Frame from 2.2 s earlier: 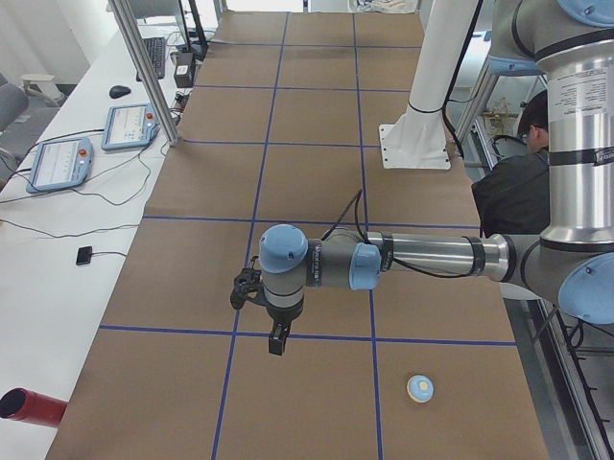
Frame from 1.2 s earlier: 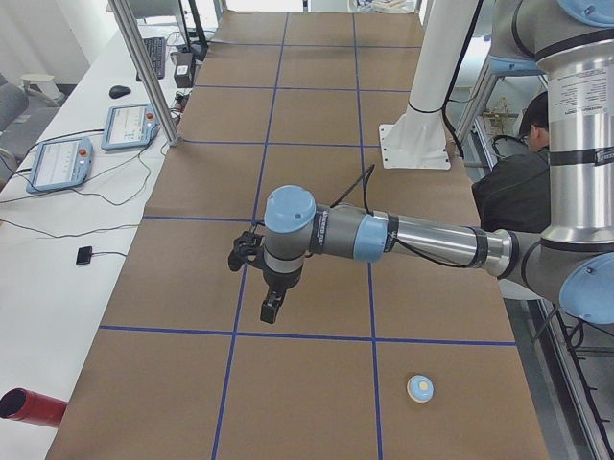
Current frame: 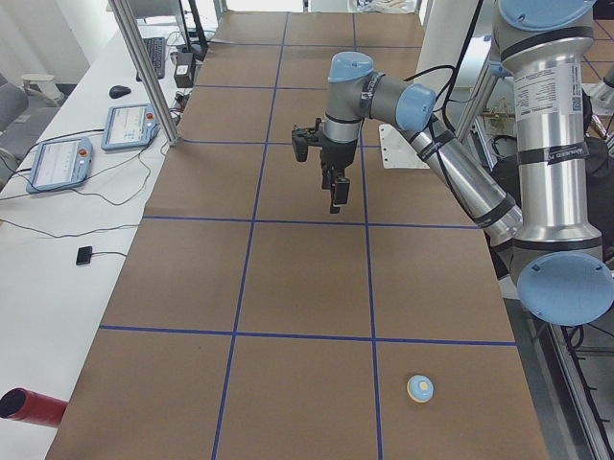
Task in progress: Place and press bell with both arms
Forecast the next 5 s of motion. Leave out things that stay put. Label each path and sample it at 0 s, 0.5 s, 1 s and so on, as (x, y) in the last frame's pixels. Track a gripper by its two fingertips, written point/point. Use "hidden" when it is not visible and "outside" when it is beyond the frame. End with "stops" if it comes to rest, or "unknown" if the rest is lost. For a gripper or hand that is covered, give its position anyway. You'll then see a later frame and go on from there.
robot's left gripper: (333, 213)/(326, 191) (357, 216)/(339, 203) (395, 232)/(368, 226) (417, 263)/(385, 261) (428, 308)/(396, 305) (441, 340)/(409, 338) (447, 368)/(414, 365) (447, 379)/(413, 376) (447, 380)/(413, 377) (446, 385)/(412, 382) (446, 394)/(412, 391)

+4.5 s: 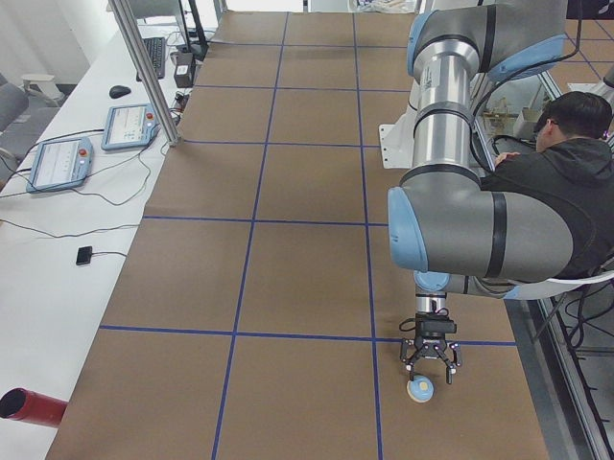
small blue bell: (420, 388) (421, 389) (422, 390) (422, 390) (422, 390) (424, 393) (425, 395) (427, 395) (427, 383) (409, 361) (374, 332)
robot's left gripper: (446, 384)/(412, 381) (446, 394)/(412, 390) (445, 394)/(411, 390) (445, 394)/(411, 390) (445, 393)/(410, 389) (443, 396)/(411, 392) (439, 400)/(416, 397) (439, 404)/(416, 401) (441, 390)/(417, 387) (427, 370)/(403, 367) (377, 342)/(357, 334)

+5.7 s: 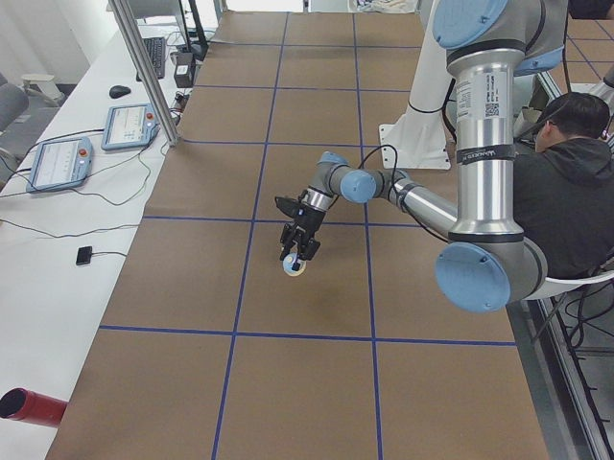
small blue bell: (294, 265) (283, 223) (272, 181) (264, 148) (261, 142) (264, 139) (266, 140) stops
robot's left gripper: (294, 271)/(283, 263) (270, 210)/(265, 201) (264, 165)/(264, 154) (258, 150)/(261, 140) (256, 144)/(260, 134) (259, 140)/(264, 131) (261, 141)/(266, 132) (262, 140)/(268, 127) (256, 133)/(263, 119) (231, 159)/(240, 147) (208, 218)/(221, 203)
robot's right gripper: (308, 9)/(307, 3) (307, 9)/(307, 3) (306, 8)/(305, 2) (304, 7)/(303, 1) (300, 7)/outside (301, 7)/(300, 0) (301, 7)/(300, 1) (300, 7)/(299, 0) (296, 5)/outside (283, 11)/(283, 5) (269, 40)/(272, 33)

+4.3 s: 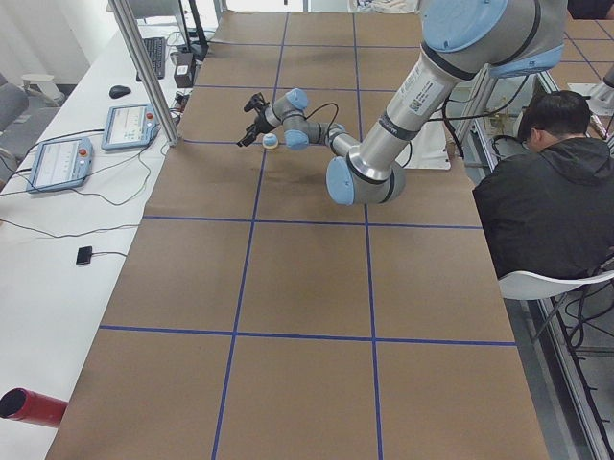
robot's left gripper: (240, 145)/(248, 132) (215, 200)/(226, 186) (199, 248)/(214, 229) (220, 279)/(237, 257) (251, 290)/(269, 267) (257, 292)/(275, 269) stops
robot's right gripper: (287, 7)/(287, 1) (272, 28)/(274, 22) (270, 64)/(274, 56) (266, 94)/(268, 91) (262, 113)/(262, 113) (265, 126)/(265, 126) (265, 132)/(265, 132) (268, 135)/(268, 135) (269, 136)/(269, 136) (269, 136)/(269, 136) (262, 123)/(262, 123)

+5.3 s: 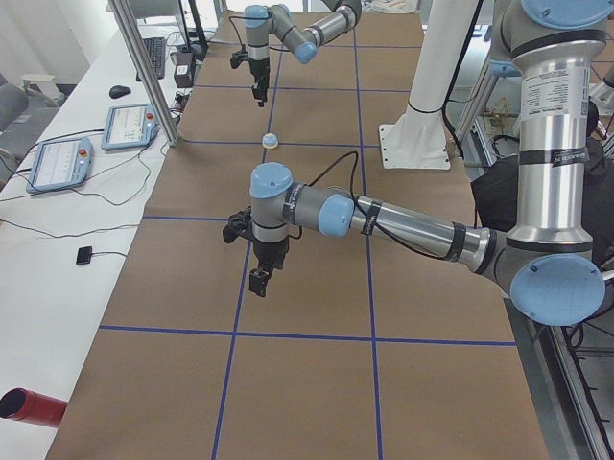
robot's left gripper: (262, 295)/(278, 270) (278, 317)/(293, 288) (291, 331)/(304, 297) (293, 332)/(304, 298) (293, 333)/(304, 299) (292, 335)/(304, 301) (292, 341)/(304, 307) stops
robot's right gripper: (261, 106)/(264, 102) (273, 69)/(275, 60) (283, 40)/(282, 32) (299, 20)/(297, 13) (312, 13)/(311, 8) (313, 13)/(311, 7) (310, 12)/(308, 6) stops

